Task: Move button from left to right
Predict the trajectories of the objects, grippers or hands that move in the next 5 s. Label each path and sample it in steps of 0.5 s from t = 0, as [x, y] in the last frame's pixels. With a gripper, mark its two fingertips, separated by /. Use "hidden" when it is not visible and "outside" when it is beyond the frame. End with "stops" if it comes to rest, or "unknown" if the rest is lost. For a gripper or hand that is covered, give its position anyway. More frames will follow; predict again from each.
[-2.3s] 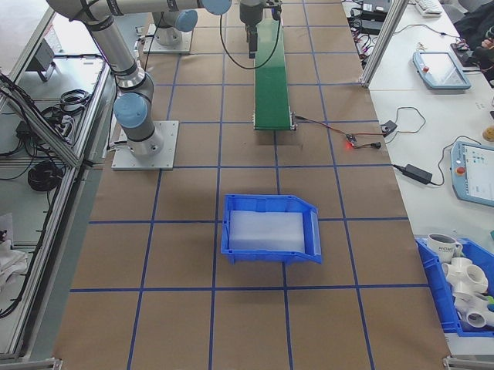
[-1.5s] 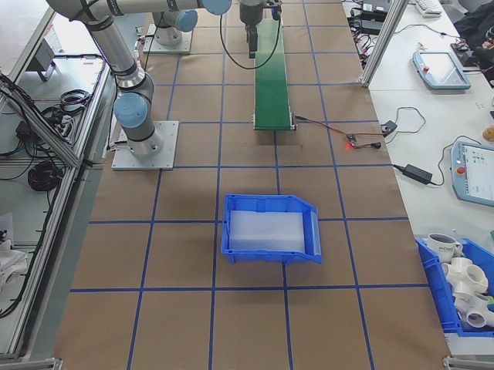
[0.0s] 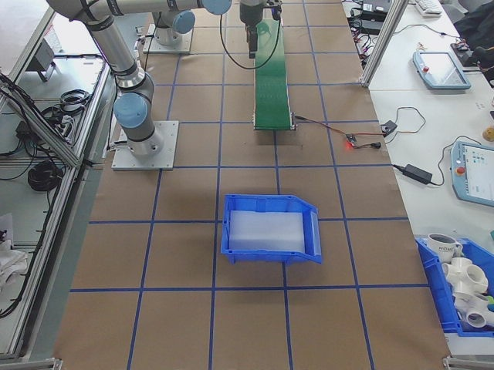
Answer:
green push button: hidden hidden hidden hidden hidden [269, 20] [269, 23] [269, 25] [269, 30] [269, 37] hidden
robot gripper: [252, 59]/[252, 53] [252, 59]/[252, 53] [252, 59]/[252, 53] [252, 59]/[252, 53] [252, 59]/[252, 53] [252, 59]/[252, 53] [253, 59]/[253, 53] [253, 59]/[254, 54] [254, 61]/[255, 55] [255, 64]/[257, 58] [263, 78]/[266, 73]

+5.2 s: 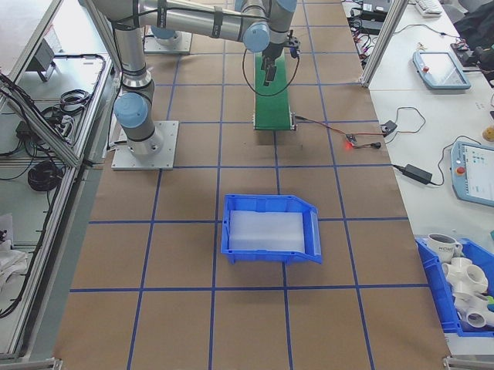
green push button: hidden hidden hidden hidden [272, 84] [272, 93] [274, 103] [279, 111] [284, 120] [284, 138] [280, 168]
robot gripper: [266, 86]/[270, 80] [268, 91]/[272, 86] [267, 98]/[271, 93] [266, 99]/[270, 94] [264, 95]/[269, 91] [268, 99]/[271, 95] [273, 106]/[276, 102] [278, 116]/[282, 112] [282, 126]/[288, 122] [282, 144]/[289, 141] [277, 172]/[285, 171]

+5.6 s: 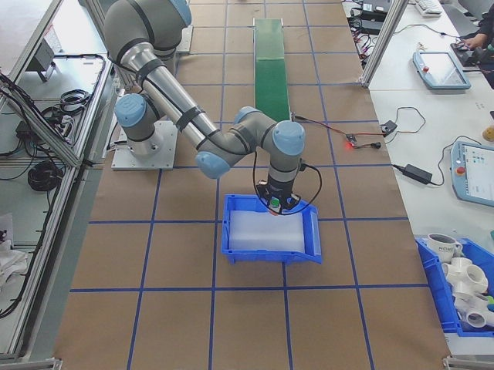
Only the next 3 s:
green push button: [275, 205] [273, 219] [271, 229] stops
robot gripper: [270, 207]/[280, 208] [267, 220]/[278, 221] [267, 223]/[277, 224] [270, 202]/[280, 200] [274, 180]/[282, 176] [274, 140]/[280, 134] [270, 87]/[274, 80]

